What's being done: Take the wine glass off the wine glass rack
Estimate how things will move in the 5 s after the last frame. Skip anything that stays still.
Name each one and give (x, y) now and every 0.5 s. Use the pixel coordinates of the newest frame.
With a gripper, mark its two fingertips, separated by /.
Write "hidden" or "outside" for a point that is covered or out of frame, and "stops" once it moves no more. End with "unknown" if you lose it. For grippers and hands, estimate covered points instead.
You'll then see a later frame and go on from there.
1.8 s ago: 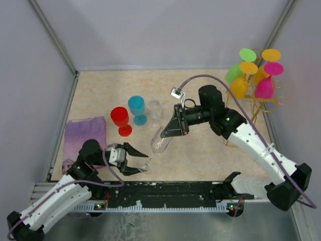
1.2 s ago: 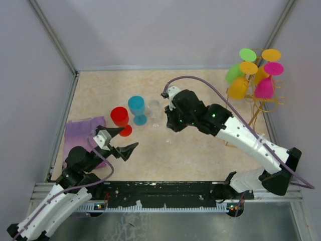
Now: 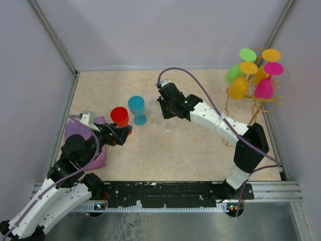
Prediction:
robot's left gripper: (117, 124)/(130, 126) (118, 125)/(131, 126) (118, 125)/(131, 127) (118, 125)/(131, 127) (116, 123)/(130, 125) (117, 125)/(130, 128) (118, 128)/(131, 130) (119, 128)/(132, 131) stops
robot's right gripper: (164, 114)/(165, 114) (163, 112)/(164, 112) (160, 110)/(163, 109) (157, 100)/(166, 96) (194, 61)/(216, 58) (242, 57)/(262, 65) (244, 68)/(260, 77) (252, 65)/(263, 74) (251, 68)/(258, 75) (251, 69)/(255, 74) (252, 70)/(255, 74)

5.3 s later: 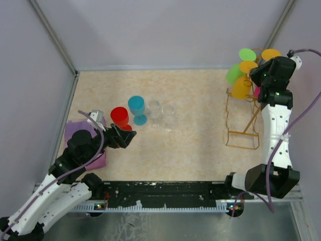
orange wine glass: (244, 81) (250, 80) (248, 79) (246, 77) (243, 79) (240, 76) (238, 78) (222, 74) (197, 87) (174, 100) (152, 111)
robot's left gripper: (122, 129)/(135, 131) (121, 129)/(134, 131) (120, 129)/(134, 130) (120, 129)/(134, 131) (121, 130)/(134, 131) (121, 130)/(134, 131) (120, 129)/(133, 130) (120, 127)/(133, 128) (133, 122)/(141, 127) (151, 125)/(154, 132) (151, 125)/(152, 132)
robot's right gripper: (253, 70)/(255, 72) (254, 69)/(255, 69) (251, 67)/(251, 67) (250, 66)/(250, 66) (246, 67)/(246, 67) (244, 66)/(244, 66) (241, 67)/(242, 67) (228, 67)/(228, 67) (204, 85)/(204, 85) (179, 101)/(179, 101) (155, 112)/(155, 112)

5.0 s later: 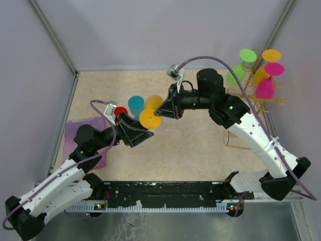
orange wine glass: (152, 111) (150, 115) (150, 118) (148, 119) (143, 118) (143, 131) (146, 137) (145, 138) (146, 139) (146, 140) (147, 135)
robot's left gripper: (151, 125)/(153, 132) (149, 126)/(150, 130) (150, 129)/(150, 130) (150, 129)/(150, 130) (146, 136)/(146, 136) (141, 158)/(141, 158) (142, 165)/(142, 165) (139, 165)/(139, 165) (139, 165)/(139, 165) (139, 161)/(139, 165) (137, 148)/(139, 169)
robot's right gripper: (155, 112)/(155, 112) (152, 118)/(152, 117) (152, 118)/(152, 118) (151, 122)/(151, 122) (151, 124)/(156, 114) (158, 113)/(170, 97) (148, 127)/(150, 118) (147, 129)/(147, 125) stops

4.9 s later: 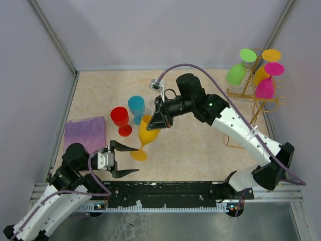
orange wine glass: (146, 136) (148, 131) (150, 130) (145, 134) (137, 139) (134, 138) stops
robot's left gripper: (138, 150)/(139, 169) (126, 131)/(137, 147) (117, 122)/(131, 122) (107, 117)/(122, 111) (93, 120)/(106, 111) (88, 123)/(101, 114) (91, 124)/(104, 115) stops
robot's right gripper: (147, 128)/(147, 128) (146, 128)/(146, 127) (146, 129)/(147, 129) (143, 134)/(143, 133) (132, 141)/(132, 141) (127, 140)/(127, 140) (124, 142)/(126, 139) (121, 136)/(125, 129) (126, 127)/(132, 116) (132, 119)/(143, 102) (150, 95)/(169, 79)

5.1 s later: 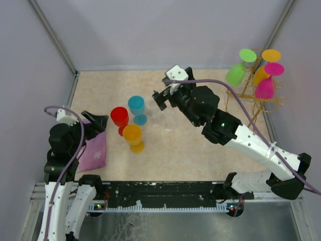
robot's right gripper: (155, 89)/(176, 74) (210, 49)/(234, 49) (240, 47)/(256, 56) (246, 51)/(257, 59) (250, 55)/(258, 62) (250, 55)/(257, 61) (251, 56)/(257, 61) (249, 57)/(255, 63) (250, 57)/(252, 59) (251, 55)/(252, 56) (250, 55)/(251, 56)

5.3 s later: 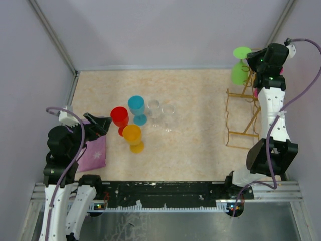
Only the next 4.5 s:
green wine glass: (241, 67) (243, 69) (239, 69) (231, 69) (215, 78) (202, 86) (193, 95) (173, 109) (165, 113) (163, 113)
robot's left gripper: (98, 123)/(110, 118) (98, 123)/(110, 118) (98, 123)/(110, 118) (98, 123)/(111, 118) (101, 122)/(113, 118) (107, 116)/(117, 115) (120, 113)/(125, 117) (143, 122)/(146, 128) (160, 123)/(162, 128) (162, 122)/(163, 124)
robot's right gripper: (250, 55)/(250, 55) (249, 54)/(249, 54) (243, 55)/(243, 55) (234, 56)/(234, 56) (213, 62)/(214, 62) (206, 80)/(206, 80) (198, 90)/(198, 90) (175, 104)/(176, 104) (166, 109)/(166, 109) (164, 110)/(164, 110)

